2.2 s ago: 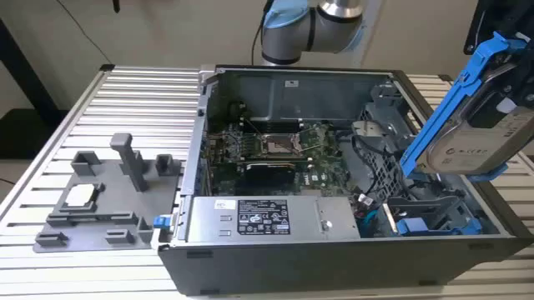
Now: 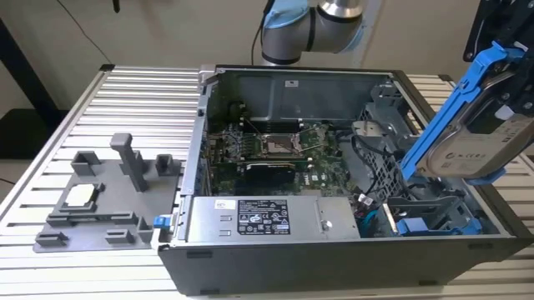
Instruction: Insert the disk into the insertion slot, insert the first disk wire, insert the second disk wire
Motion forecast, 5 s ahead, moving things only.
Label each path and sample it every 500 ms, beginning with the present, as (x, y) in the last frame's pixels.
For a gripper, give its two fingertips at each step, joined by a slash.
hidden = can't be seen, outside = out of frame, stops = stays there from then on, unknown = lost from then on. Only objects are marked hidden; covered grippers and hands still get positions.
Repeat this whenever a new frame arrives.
hard disk in blue caddy: (487, 122) (487, 124) (487, 127) (487, 130) (486, 133) (485, 136) (483, 140) (480, 144) (478, 148) (475, 152) (472, 157)
gripper: (463, 116)/(477, 131) (464, 118)/(478, 134) (464, 121)/(478, 137) (464, 124)/(477, 140) (462, 127)/(475, 143) (461, 131)/(474, 146) (459, 134)/(472, 150) (457, 138)/(470, 153) (456, 141)/(468, 156) (453, 145)/(465, 160) (451, 149)/(462, 165)

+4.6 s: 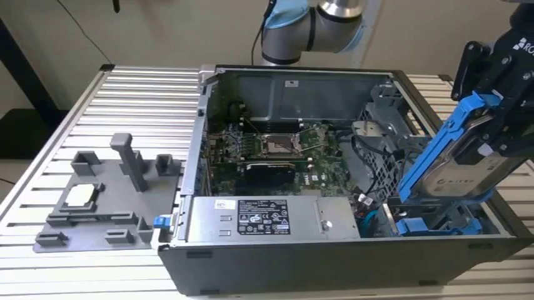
hard disk in blue caddy: (474, 153) (471, 158) (468, 163) (466, 167) (463, 171) (461, 174) (459, 177) (456, 180) (453, 184) (449, 187) (446, 190)
gripper: (453, 146)/(465, 161) (450, 150)/(462, 166) (448, 154)/(459, 170) (446, 158)/(457, 174) (443, 163)/(454, 178) (441, 166)/(452, 181) (441, 169)/(451, 184) (439, 172)/(449, 187) (435, 176)/(445, 191) (430, 178)/(440, 193) (426, 181)/(435, 196)

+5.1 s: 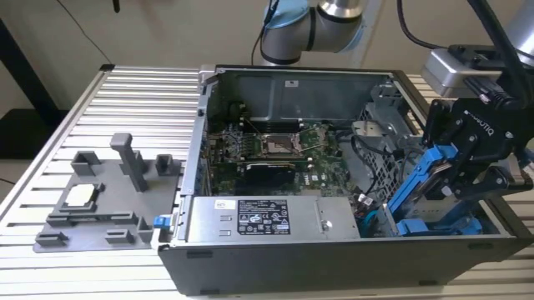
hard disk in blue caddy: (446, 191) (442, 194) (440, 198) (438, 199) (438, 200) (428, 215) (422, 223) stops
gripper: (426, 182)/(434, 197) (422, 186)/(431, 201) (420, 189)/(428, 204) (418, 192)/(426, 206) (418, 192)/(426, 206) (417, 188)/(429, 209) (418, 182)/(434, 209) (422, 176)/(438, 204) (425, 174)/(442, 201) (426, 167)/(442, 194) (425, 160)/(440, 187)

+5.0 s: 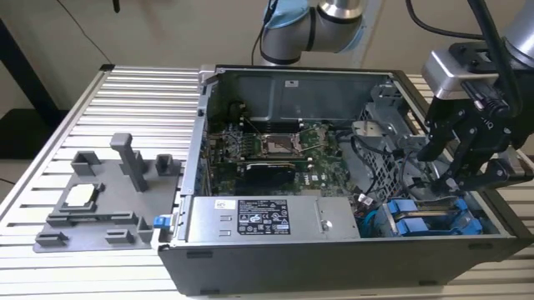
gripper: (425, 160)/(440, 187) (430, 159)/(445, 186) (434, 159)/(450, 186) (437, 159)/(454, 186) (441, 159)/(459, 186) (444, 159)/(463, 186) (450, 158)/(469, 185) (453, 157)/(472, 184) (450, 153)/(468, 179) stops

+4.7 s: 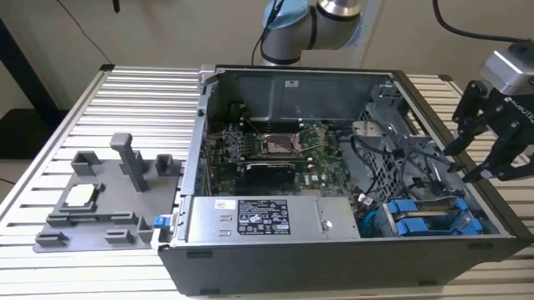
gripper: (451, 154)/(469, 178) (452, 154)/(470, 179) (453, 155)/(470, 179) (456, 161)/(465, 174) (457, 162)/(464, 172) (458, 165)/(462, 170) (456, 166)/(459, 171) (450, 169)/(454, 175) (449, 173)/(453, 178) (447, 175)/(451, 180) (445, 177)/(449, 182)

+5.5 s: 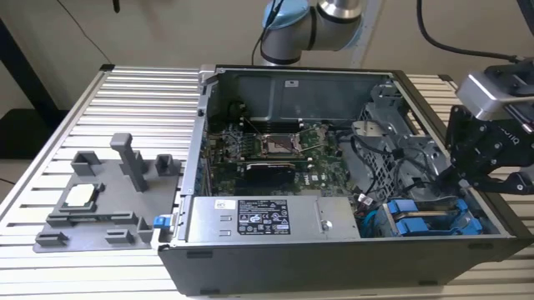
gripper: (446, 181)/(450, 187) (447, 185)/(451, 191) (449, 187)/(453, 193) (449, 187)/(452, 193) (448, 188)/(452, 193) (447, 189)/(451, 195) (447, 191)/(450, 196) stops

